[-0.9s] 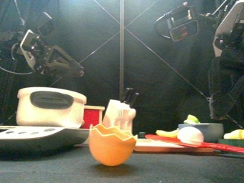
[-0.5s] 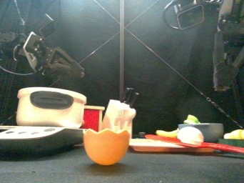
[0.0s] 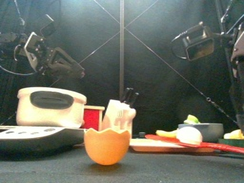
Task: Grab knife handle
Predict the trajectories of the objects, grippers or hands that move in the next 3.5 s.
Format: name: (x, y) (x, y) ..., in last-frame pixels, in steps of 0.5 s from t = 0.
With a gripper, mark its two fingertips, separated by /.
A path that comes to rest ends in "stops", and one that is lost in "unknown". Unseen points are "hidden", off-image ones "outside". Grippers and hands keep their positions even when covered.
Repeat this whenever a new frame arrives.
red plastic knife: (200, 144) (201, 144) (193, 145) (188, 139) (184, 132) (180, 125) stops
right gripper: outside (236, 157)/(227, 149) (231, 158)/(226, 152) (222, 148)/(218, 143) (212, 136)/(208, 132) (202, 124)/(198, 121) (200, 121)/(196, 118) (200, 121)/(196, 118)

